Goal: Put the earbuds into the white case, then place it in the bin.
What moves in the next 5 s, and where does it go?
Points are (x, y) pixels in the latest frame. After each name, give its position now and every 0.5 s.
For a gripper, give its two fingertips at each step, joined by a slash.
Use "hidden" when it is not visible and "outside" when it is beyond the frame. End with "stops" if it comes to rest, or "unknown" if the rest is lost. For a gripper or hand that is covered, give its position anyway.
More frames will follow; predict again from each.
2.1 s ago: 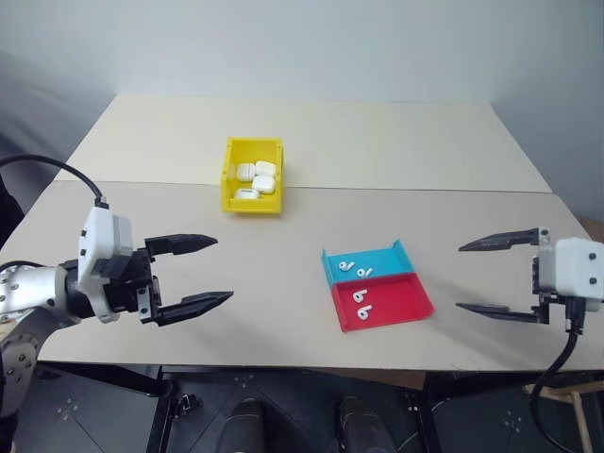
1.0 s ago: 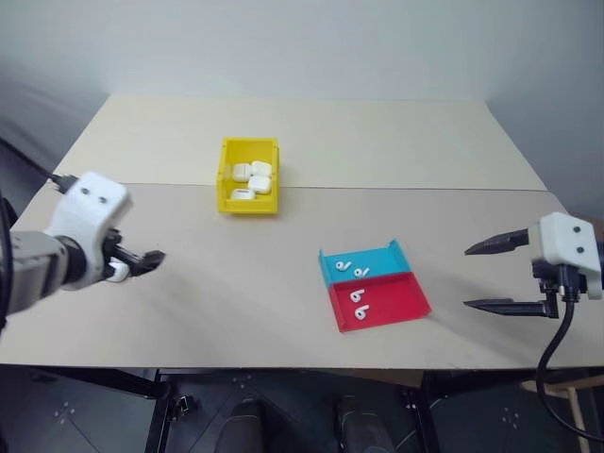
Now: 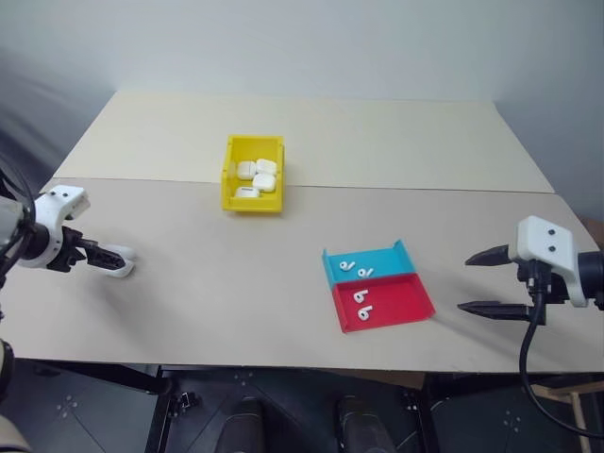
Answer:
white earbud charging case: (115, 263) (115, 263) (126, 247) (154, 205) (261, 217) (269, 268) (280, 283) (282, 281) stops
left gripper: (117, 252)/(126, 264) (121, 252)/(135, 269) (132, 237)/(150, 257) (154, 201)/(174, 220) (250, 207)/(279, 240) (263, 252)/(285, 290) (273, 266)/(295, 304) (277, 263)/(298, 302) stops
right gripper: (464, 263)/(457, 306) (466, 264)/(458, 306) (468, 262)/(459, 305) (469, 254)/(459, 299) (425, 259)/(434, 308) (370, 286)/(391, 323) (355, 297)/(376, 324) (358, 302)/(372, 321) (358, 305)/(369, 320) (359, 308)/(366, 318) (360, 298)/(366, 308)

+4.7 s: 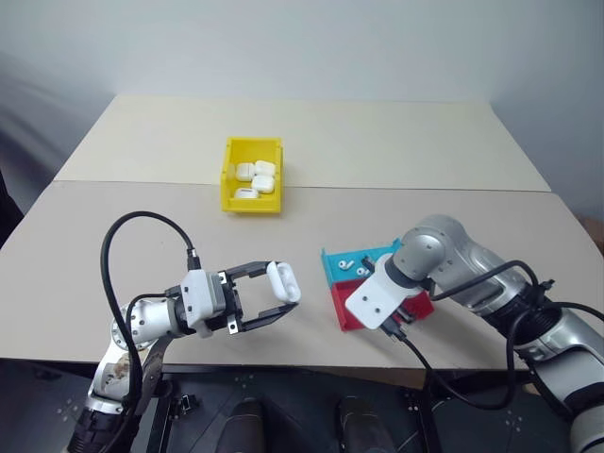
white earbud charging case: (284, 282) (286, 275) (314, 254) (335, 240) (336, 239) (335, 240) (331, 243) (277, 282) (268, 287) (272, 292) (274, 291)
white earbud: hidden (368, 289) (377, 216) (373, 183) (354, 205) (343, 218) (336, 230) (280, 271) (268, 276) (273, 280) (274, 279)
left gripper: (277, 264)/(299, 303) (280, 258)/(302, 297) (307, 235)/(331, 280) (328, 220)/(353, 270) (329, 219)/(354, 270) (328, 221)/(353, 272) (325, 224)/(349, 275) (272, 263)/(291, 306) (262, 269)/(282, 308) (266, 274)/(287, 312) (268, 273)/(289, 311)
right gripper: (359, 309)/(365, 318) (361, 290)/(367, 302) (371, 208)/(371, 225) (366, 173)/(363, 195) (346, 193)/(344, 215) (338, 197)/(336, 230) (338, 195)/(336, 243) (361, 194)/(360, 237) (346, 232)/(355, 260) (334, 250)/(347, 270) (332, 257)/(344, 271)

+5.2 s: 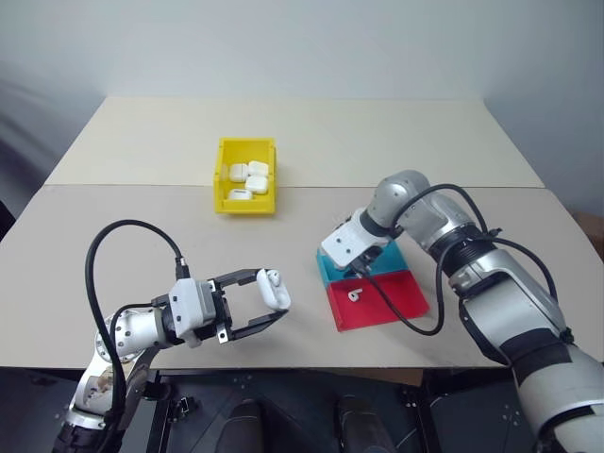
white earbud charging case: (274, 290) (276, 289) (277, 290) (278, 289) (279, 288) (301, 260) (328, 227) (344, 221) (346, 221) (346, 224) (345, 227)
white earbud: (274, 277) (277, 277) (277, 277) (279, 277) (280, 277) (303, 247) (330, 214) (347, 207) (350, 207) (350, 211) (350, 215)
white earbud: (341, 265) (341, 265) (341, 265) (341, 265) (338, 263) (362, 225) (398, 184) (382, 200) (364, 217) (359, 224) (356, 234)
left gripper: (268, 272)/(289, 310) (270, 271)/(291, 309) (271, 272)/(292, 310) (273, 271)/(293, 309) (274, 270)/(293, 308) (294, 241)/(317, 282) (320, 209)/(346, 253) (337, 201)/(364, 249) (339, 201)/(366, 249) (339, 205)/(366, 253) (339, 208)/(364, 257)
right gripper: (332, 259)/(343, 271) (333, 260)/(342, 271) (334, 260)/(342, 271) (335, 261)/(341, 270) (332, 259)/(338, 269) (361, 218)/(360, 231) (400, 174)/(392, 190) (385, 191)/(376, 207) (368, 209)/(358, 226) (363, 216)/(353, 234) (360, 224)/(350, 247)

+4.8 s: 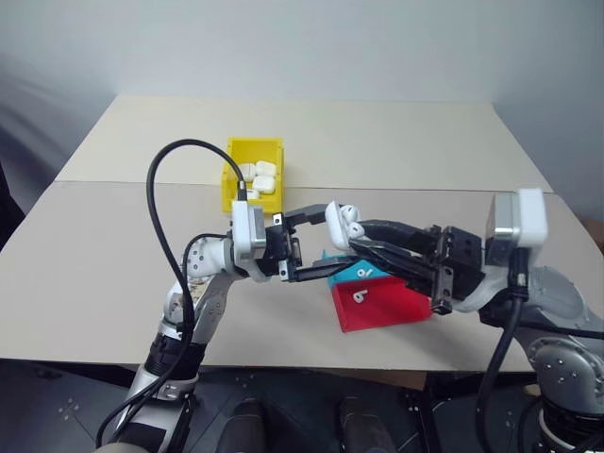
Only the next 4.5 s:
white earbud charging case: (344, 226) (346, 229) (353, 229) (361, 229) (370, 229) (353, 176) hidden (268, 189) stops
left gripper: (338, 208)/(364, 257) (340, 209)/(364, 258) (345, 209)/(368, 257) (354, 209)/(374, 257) (363, 210)/(380, 257) (342, 163)/(366, 199) (286, 160)/(310, 176) (252, 175)/(280, 181) (253, 166)/(285, 185) (219, 179)/(246, 220)
right gripper: (358, 223)/(348, 242) (362, 226)/(353, 255) (374, 206)/(364, 238) (362, 219)/(357, 237) (350, 231)/(349, 236) (383, 186)/(383, 190) (400, 165)/(400, 169) (401, 176)/(401, 180) (405, 223)/(405, 226) (448, 258)/(448, 261)

